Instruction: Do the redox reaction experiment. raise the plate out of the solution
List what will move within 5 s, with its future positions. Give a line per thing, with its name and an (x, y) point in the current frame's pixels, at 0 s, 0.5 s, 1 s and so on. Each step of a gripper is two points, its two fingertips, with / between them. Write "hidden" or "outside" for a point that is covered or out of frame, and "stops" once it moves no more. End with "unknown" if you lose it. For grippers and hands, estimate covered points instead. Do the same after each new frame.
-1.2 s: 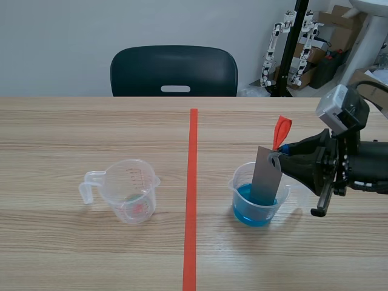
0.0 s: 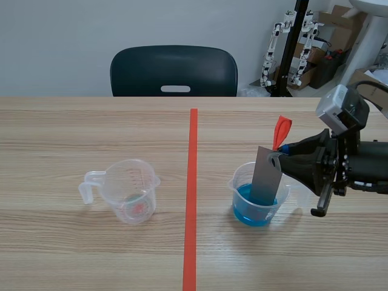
metal plate with red tag: (265, 182) (265, 182) (265, 182) (265, 178) (267, 165) (269, 143) (277, 129) (283, 120) stops
robot's left gripper: outside outside outside outside outside (86, 171)/(113, 213) (144, 151)/(144, 151) (187, 143)/(187, 143) (214, 143)/(214, 143) (206, 138)/(206, 138) (236, 152)/(236, 152)
robot's right gripper: (277, 155)/(277, 155) (277, 155)/(277, 155) (277, 155)/(277, 155) (276, 154)/(276, 154) (279, 134)/(279, 134) (285, 112)/(285, 112) (297, 93)/(297, 93) (305, 79)/(305, 79) stops

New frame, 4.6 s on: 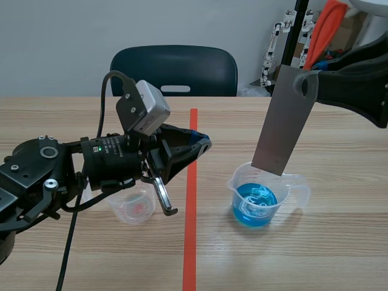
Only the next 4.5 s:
robot's left gripper: (206, 139)/(206, 139) (241, 152)/(241, 152) (238, 147)/(238, 147) (238, 161)/(238, 161) (236, 164)/(236, 164) (226, 155)/(226, 155) stops

